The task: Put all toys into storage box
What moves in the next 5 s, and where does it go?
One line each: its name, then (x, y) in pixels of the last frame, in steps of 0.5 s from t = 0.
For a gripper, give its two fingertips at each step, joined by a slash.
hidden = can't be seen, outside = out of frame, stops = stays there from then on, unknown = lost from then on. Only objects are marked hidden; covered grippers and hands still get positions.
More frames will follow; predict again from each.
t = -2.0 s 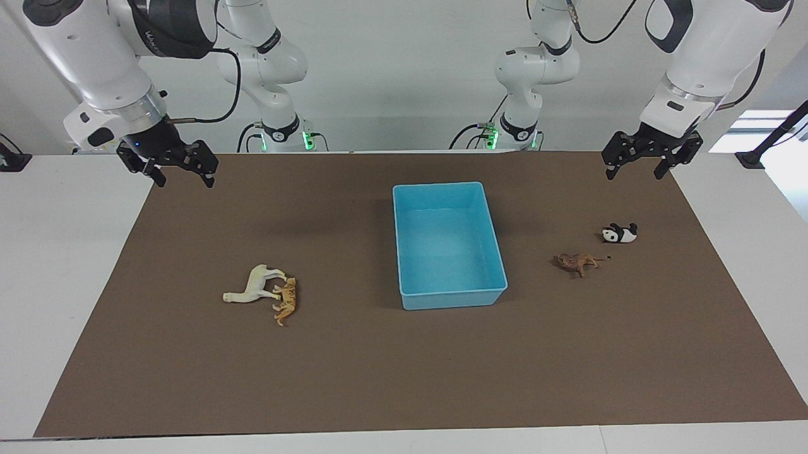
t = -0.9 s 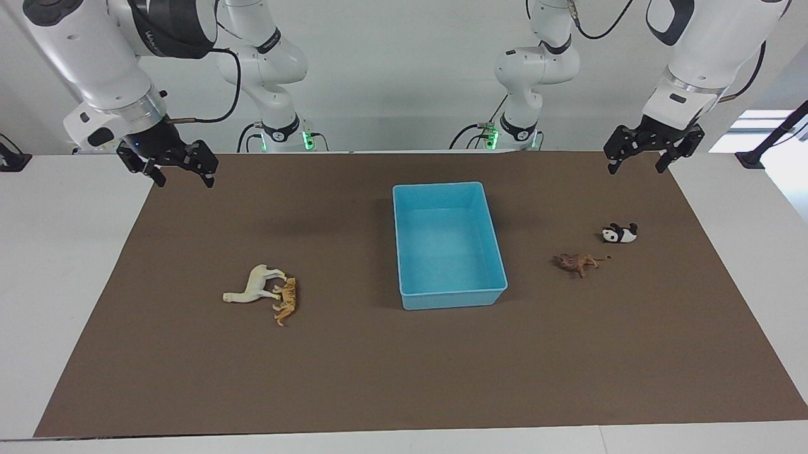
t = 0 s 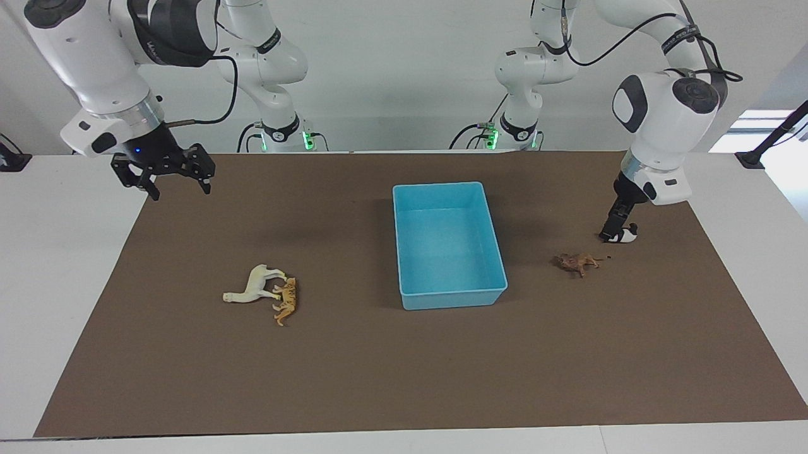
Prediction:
cream toy llama: (256, 285) (256, 285) (256, 285) (256, 285) (256, 285) (256, 285) (256, 285) (255, 284) (252, 280) (238, 267) (271, 250)
brown toy lion: (577, 264) (577, 264) (577, 264) (577, 264) (577, 264) (579, 262) (578, 259) (557, 245) (492, 225) (459, 237) (456, 255)
robot's left gripper: (606, 236)/(618, 211) (599, 265)/(589, 236) (593, 269)/(577, 243) (590, 274)/(572, 248) (587, 278)/(569, 252) (585, 275)/(575, 261) (582, 272)/(578, 265) (552, 251)/(550, 246) (464, 229)/(464, 225) (460, 240)/(462, 226) (488, 233)/(498, 209)
robot's right gripper: (158, 197)/(205, 192) (164, 267)/(201, 240) (187, 316)/(195, 286) (215, 317)/(218, 289) (225, 309)/(226, 283) (233, 310)/(233, 285) (238, 312)/(237, 287) (237, 309)/(237, 297) (236, 306)/(236, 298) (214, 291)/(217, 282) (226, 270)/(234, 262)

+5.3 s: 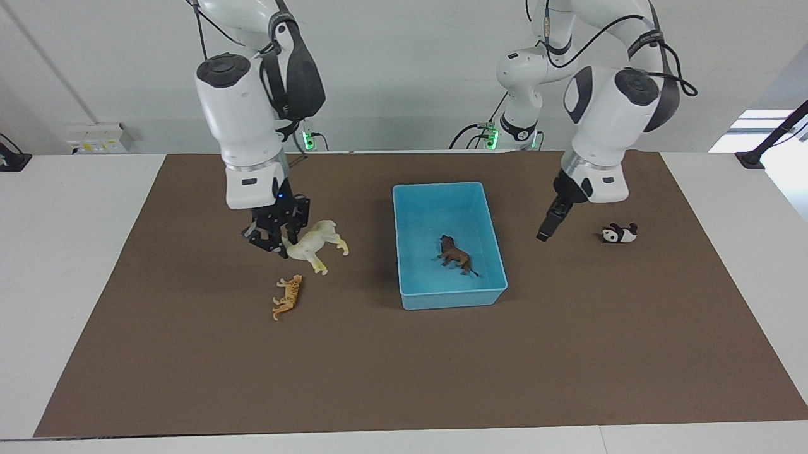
cream toy llama: (313, 243) (396, 229) (436, 231) (434, 242) (429, 267) stops
black and white toy panda: (619, 233) (619, 233) (619, 233) (619, 233) (619, 233) (619, 233) (618, 232) (617, 230) (620, 230) (575, 231) (486, 233)
robot's left gripper: (544, 239)/(557, 215) (593, 239)/(599, 213) (632, 239)/(627, 212) (629, 244)/(623, 218) (630, 242)/(623, 218) (624, 243)/(618, 219) (621, 244)/(615, 221) (620, 242)/(617, 230) (630, 240)/(626, 229) (576, 249)/(576, 236) (485, 245)/(489, 234)
robot's right gripper: (285, 256)/(295, 249) (369, 226)/(380, 224) (415, 228)/(426, 227) (415, 229)/(428, 228) (389, 236)/(428, 230) (301, 276)/(342, 266) (290, 270)/(328, 267) (269, 277)/(306, 279) (272, 292)/(307, 295) (273, 295)/(305, 299) (286, 293)/(298, 294)

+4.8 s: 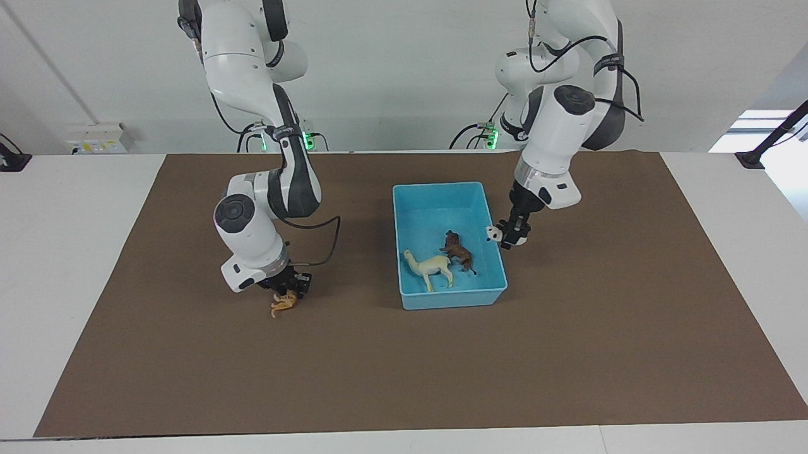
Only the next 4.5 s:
orange toy tiger: (287, 298) (296, 286) (341, 265) (395, 266) (427, 274) (424, 280) stops
black and white toy panda: (505, 235) (462, 238) (445, 257) stops
robot's left gripper: (510, 249)/(513, 237) (461, 244)/(467, 233) (460, 241)/(472, 220) (530, 217)/(552, 198) (582, 187)/(620, 180) (587, 178)/(627, 174) (597, 180)/(639, 177) stops
robot's right gripper: (283, 294)/(302, 297) (285, 285)/(297, 287) (368, 250)/(381, 253) (442, 242)/(455, 244) (416, 240)/(447, 247) (277, 216)/(323, 217) (172, 198)/(217, 198) (171, 199)/(216, 200) (160, 199)/(205, 201) (159, 196)/(204, 198)

